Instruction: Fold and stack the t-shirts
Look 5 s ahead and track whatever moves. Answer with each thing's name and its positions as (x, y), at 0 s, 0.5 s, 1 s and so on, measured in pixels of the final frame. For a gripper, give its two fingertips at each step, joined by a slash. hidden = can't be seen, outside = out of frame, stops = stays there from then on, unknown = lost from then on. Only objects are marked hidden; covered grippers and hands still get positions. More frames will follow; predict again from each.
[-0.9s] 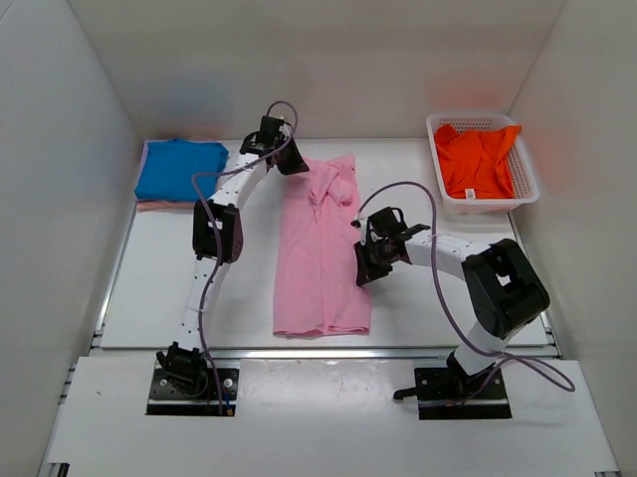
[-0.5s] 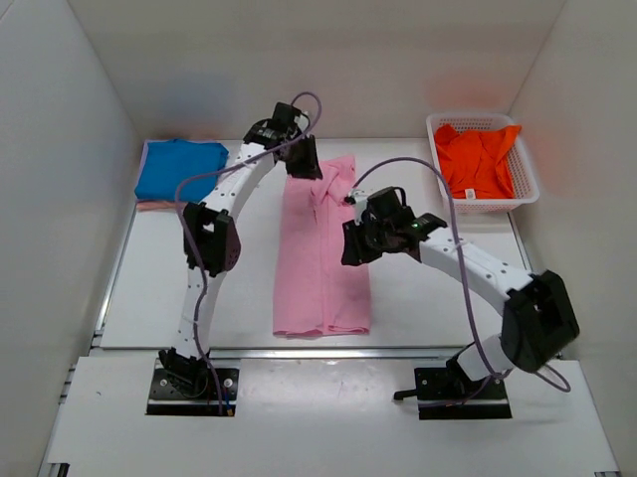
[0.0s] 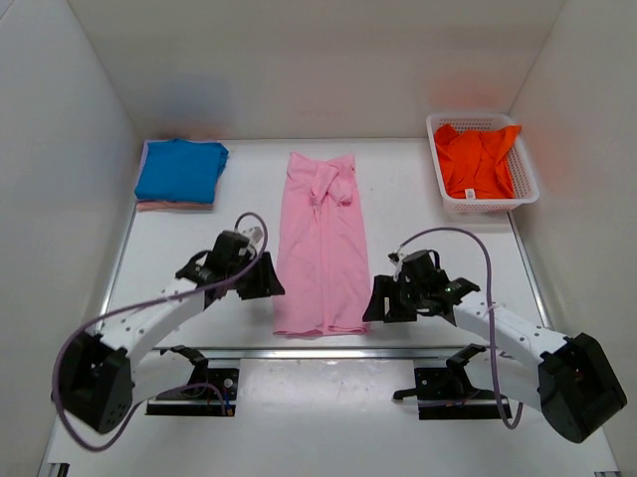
pink t-shirt: (322, 248) (322, 248) (322, 255) (322, 258) (322, 242) (321, 228) (321, 228) (321, 230) (316, 250) (319, 246) (321, 226)
robot's left gripper: (271, 293)/(284, 291) (268, 321)/(279, 317) (282, 329)/(282, 329) (274, 330)/(274, 330) (280, 245)/(280, 245) (271, 231)/(279, 226) (265, 279)/(276, 273) (278, 268)/(278, 268) (280, 304)/(280, 304) (273, 300)/(273, 300) (277, 180)/(287, 174)
robot's right gripper: (364, 318)/(383, 319) (355, 322)/(370, 326) (360, 333)/(362, 333) (361, 337)/(363, 337) (359, 267)/(361, 268) (363, 223)/(375, 228) (360, 287)/(376, 294) (359, 281)/(361, 282) (365, 309)/(367, 310) (370, 311)/(372, 312) (367, 198)/(371, 200)

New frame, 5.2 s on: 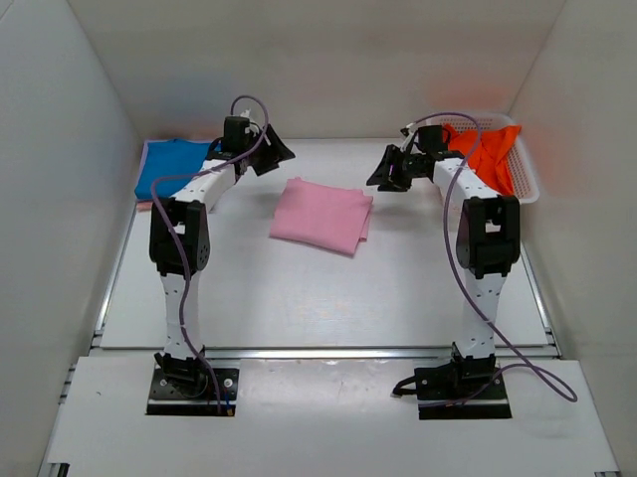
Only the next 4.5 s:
pink t-shirt: (321, 216) (321, 216) (322, 217) (300, 214) (252, 186) (220, 171) (202, 158) (189, 154) (184, 167) (182, 171)
robot's left gripper: (278, 166)/(292, 156) (269, 209)/(288, 201) (284, 209)/(301, 209) (278, 208)/(278, 208) (230, 165)/(230, 165) (197, 146)/(197, 146) (174, 132)/(174, 132) (158, 133)/(158, 133) (135, 142)/(162, 132) (184, 170)/(210, 158)
robot's right gripper: (367, 184)/(377, 189) (376, 204)/(387, 208) (384, 200)/(394, 204) (390, 199)/(397, 203) (375, 208)/(381, 211) (368, 218)/(373, 221) (361, 222)/(366, 225) (358, 226)/(364, 228) (355, 230)/(362, 233) (360, 249)/(371, 253)

